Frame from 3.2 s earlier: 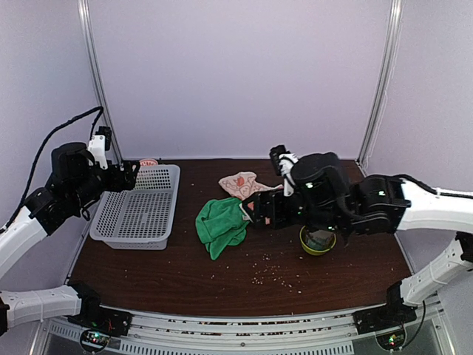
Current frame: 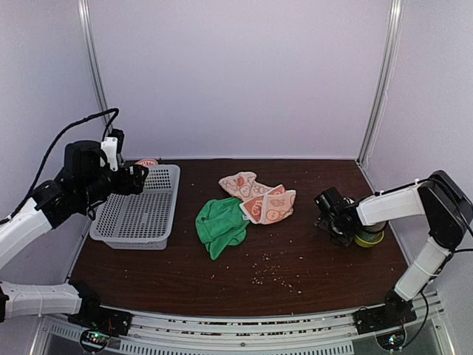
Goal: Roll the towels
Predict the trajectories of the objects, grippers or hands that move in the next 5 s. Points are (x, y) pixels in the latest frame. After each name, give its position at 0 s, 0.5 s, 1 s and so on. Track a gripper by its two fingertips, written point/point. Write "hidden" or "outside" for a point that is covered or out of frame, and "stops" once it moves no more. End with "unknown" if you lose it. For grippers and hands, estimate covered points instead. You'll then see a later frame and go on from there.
orange rabbit-print towel: (260, 200) (260, 200) (260, 200) (260, 200) (260, 199) (259, 185) (263, 211) (270, 227) (280, 223) (280, 218) (281, 225)
left gripper: (149, 170)/(136, 166) (149, 169)/(137, 166) (150, 169)/(137, 166) (151, 169)/(138, 166) (151, 169)/(139, 166) (149, 168)/(137, 165) (152, 169)/(139, 166) (188, 192)/(175, 187) (244, 228)/(232, 221) (270, 225)/(255, 221) (255, 239)/(242, 235)
right gripper: (316, 223)/(334, 241) (284, 216)/(299, 226) (252, 210)/(264, 210) (254, 214)/(267, 216) (256, 214)/(265, 216) (278, 160)/(278, 166) (290, 218)/(291, 222) (298, 235)/(300, 239) (304, 212)/(306, 216) (301, 201)/(302, 205) (316, 210)/(316, 217)

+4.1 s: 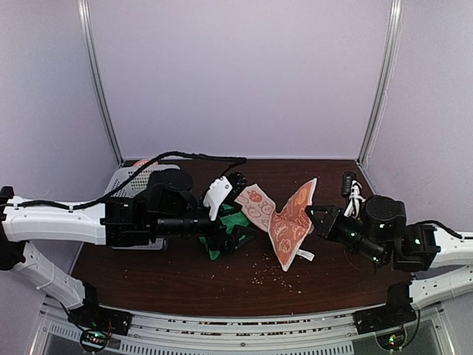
orange rabbit-print towel: (282, 222) (279, 217) (281, 228) (280, 230) (280, 233) (281, 232) (284, 230) (298, 220) (324, 216) (336, 218) (325, 210)
green towel: (221, 225) (221, 225) (221, 225) (221, 225) (221, 225) (221, 225) (221, 225) (222, 226) (224, 222) (225, 200) (221, 183)
left gripper: (256, 235)/(243, 228) (273, 223)/(258, 220) (251, 243)/(238, 239) (238, 241)/(224, 238) (224, 238)/(211, 237) (224, 235)/(211, 233) (234, 231)/(221, 228) (239, 234)/(226, 230) (239, 223)/(225, 219) (235, 182)/(223, 179) (233, 160)/(221, 156)
right gripper: (305, 208)/(307, 212) (300, 200)/(302, 204) (320, 212)/(320, 220) (308, 242)/(312, 252) (294, 272)/(303, 283) (293, 265)/(301, 275) (301, 230)/(305, 237) (322, 189)/(324, 194) (351, 156)/(352, 160) (362, 143)/(362, 147) (348, 130)/(349, 135)

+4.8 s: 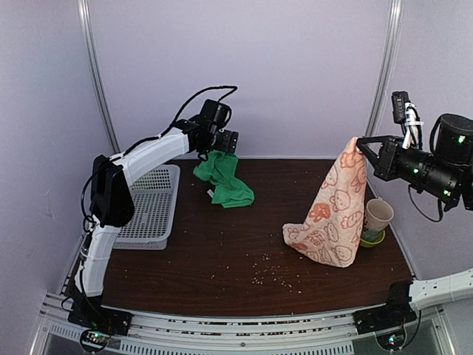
orange rabbit-print towel: (334, 214) (304, 208) (276, 227) (278, 268) (278, 271) (278, 270) (277, 258) (273, 237) (272, 229) stops
left gripper: (232, 153)/(221, 151) (214, 149)/(199, 145) (203, 155)/(184, 151) (244, 217)/(231, 211) (261, 241)/(249, 248) (257, 257)/(241, 262) (245, 255)/(233, 263) (234, 249)/(221, 262) (240, 207)/(226, 214) (252, 187)/(238, 185) (254, 199)/(240, 197)
right gripper: (357, 140)/(358, 144) (327, 123)/(327, 128) (311, 152)/(312, 156) (339, 230)/(340, 234) (343, 244)/(344, 247) (342, 239)/(344, 243) (337, 240)/(339, 244) (330, 245)/(331, 249) (327, 248)/(327, 252) (321, 251)/(322, 256) (312, 257)/(314, 261)

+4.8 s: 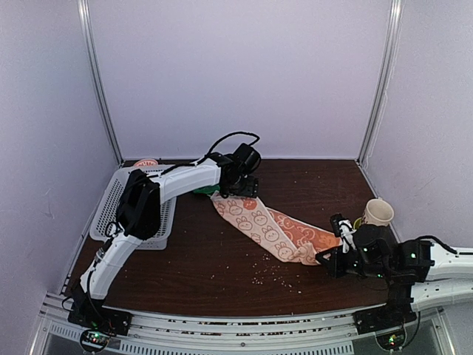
orange rabbit-print towel: (272, 231) (271, 232) (268, 241) (271, 247) (272, 248) (271, 248) (271, 248) (268, 246) (268, 190) (268, 178) (261, 179)
left gripper: (255, 197)/(241, 196) (252, 201)/(238, 200) (241, 215)/(229, 214) (236, 231)/(225, 230) (252, 224)/(239, 223) (259, 225)/(245, 222) (256, 230)/(243, 226) (248, 224)/(240, 223) (175, 150)/(171, 152) (144, 130)/(142, 134) (172, 131)/(170, 135)
right gripper: (316, 254)/(317, 259) (309, 259)/(310, 263) (308, 261)/(310, 266) (311, 268)/(312, 273) (312, 272)/(313, 277) (312, 272)/(313, 277) (311, 272)/(313, 277) (314, 263)/(316, 267) (342, 184)/(343, 188) (358, 142)/(359, 146) (342, 141)/(342, 146)

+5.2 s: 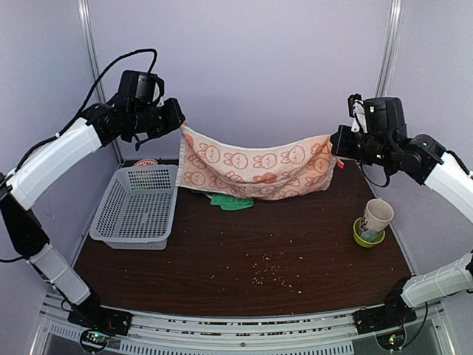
orange rabbit-print towel: (257, 169) (265, 169) (263, 205) (261, 235) (259, 245) (259, 250) (259, 248) (258, 249) (256, 250) stops
left gripper: (185, 119)/(183, 123) (191, 149)/(189, 154) (195, 209)/(193, 213) (197, 260)/(196, 264) (188, 268)/(188, 273) (188, 274)/(187, 278) (193, 262)/(192, 267) (191, 264)/(187, 270) (188, 268)/(179, 277) (185, 273)/(172, 283) (186, 281)/(169, 296)
right gripper: (331, 137)/(331, 142) (330, 149)/(330, 154) (328, 200)/(328, 205) (327, 244)/(328, 248) (333, 254)/(334, 259) (337, 255)/(338, 260) (335, 247)/(337, 252) (335, 246)/(336, 251) (335, 247)/(337, 251) (335, 248)/(337, 252) (336, 243)/(338, 248)

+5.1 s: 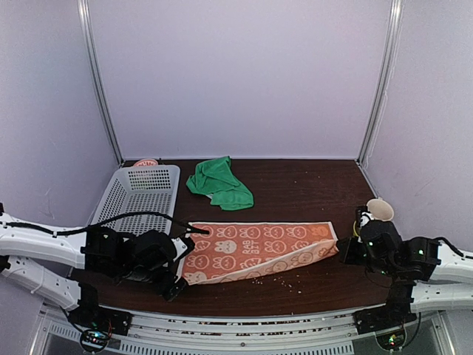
orange rabbit-print towel: (254, 251) (254, 251) (254, 251) (254, 251) (255, 250) (258, 248) (262, 244) (262, 245) (263, 247) (261, 245) (261, 244)
left gripper: (186, 283)/(169, 300) (193, 284)/(173, 297) (195, 292)/(175, 303) (197, 287)/(177, 298) (196, 288)/(177, 299) (197, 282)/(178, 293) (201, 262)/(183, 276) (187, 265)/(172, 282) (194, 266)/(177, 281) (196, 246)/(179, 262) (202, 237)/(186, 253)
right gripper: (336, 242)/(338, 246) (336, 241)/(338, 246) (336, 241)/(338, 246) (336, 241)/(338, 246) (336, 241)/(338, 246) (338, 239)/(339, 244) (341, 238)/(342, 243) (343, 246)/(344, 250) (342, 249)/(343, 253) (340, 237)/(338, 242) (336, 227)/(335, 233)

